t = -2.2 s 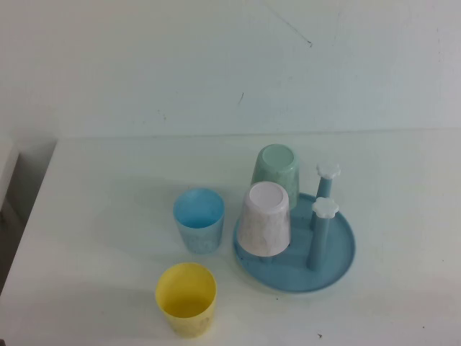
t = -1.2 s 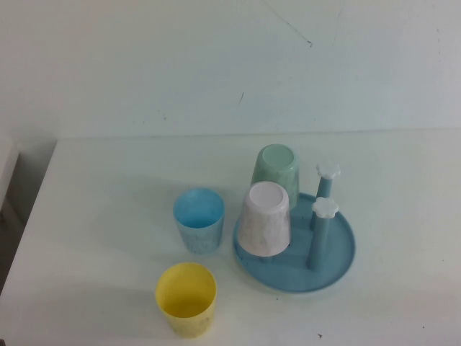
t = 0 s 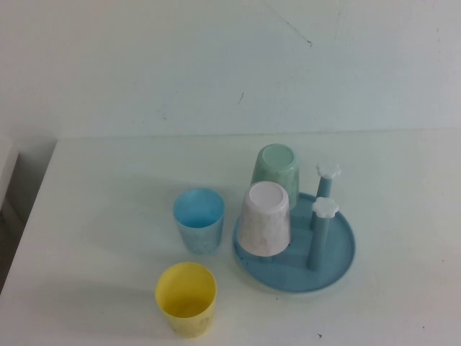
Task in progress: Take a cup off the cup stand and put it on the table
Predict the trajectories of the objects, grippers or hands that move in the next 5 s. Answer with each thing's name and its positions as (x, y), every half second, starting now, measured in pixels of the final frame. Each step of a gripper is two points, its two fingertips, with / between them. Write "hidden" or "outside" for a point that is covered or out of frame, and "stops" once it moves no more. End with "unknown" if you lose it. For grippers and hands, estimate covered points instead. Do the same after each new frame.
pink cup: (264, 219) (264, 219) (264, 219) (264, 219) (264, 219) (264, 219) (278, 177) (366, 116) (444, 60) hidden hidden
robot's left gripper: outside (6, 282)/(7, 282) (131, 204)/(131, 204) (239, 204)/(244, 207) (246, 183)/(286, 206) (249, 210)/(286, 229) (261, 170)/(297, 187) (290, 110)/(336, 122) (458, 41)/outside outside outside

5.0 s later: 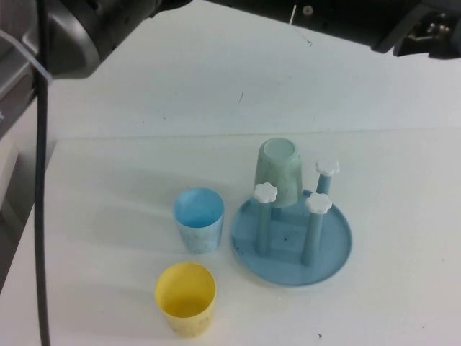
pink cup: hidden (457, 222) (427, 254) (393, 270) (381, 264) stops
robot's left gripper: outside (346, 99)/(347, 100) (203, 238)/(203, 238) (175, 264)/(175, 265) (180, 256)/(180, 257) (119, 199)/(119, 199) outside (45, 296)/(45, 297) (56, 278)/(57, 279) (56, 278)/(57, 278) outside
robot's right gripper: outside outside (434, 285)/(435, 283) (401, 295)/(402, 293) (387, 287)/(396, 273) (393, 254)/(403, 239) outside outside outside stops

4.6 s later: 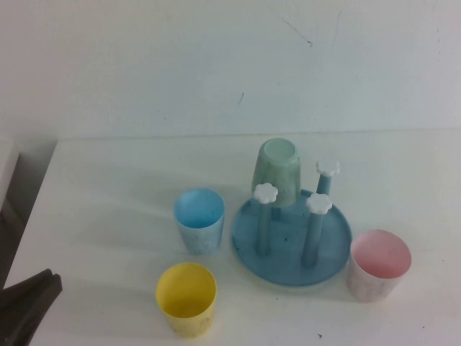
robot's left gripper: (57, 279)/(57, 279) outside outside stops

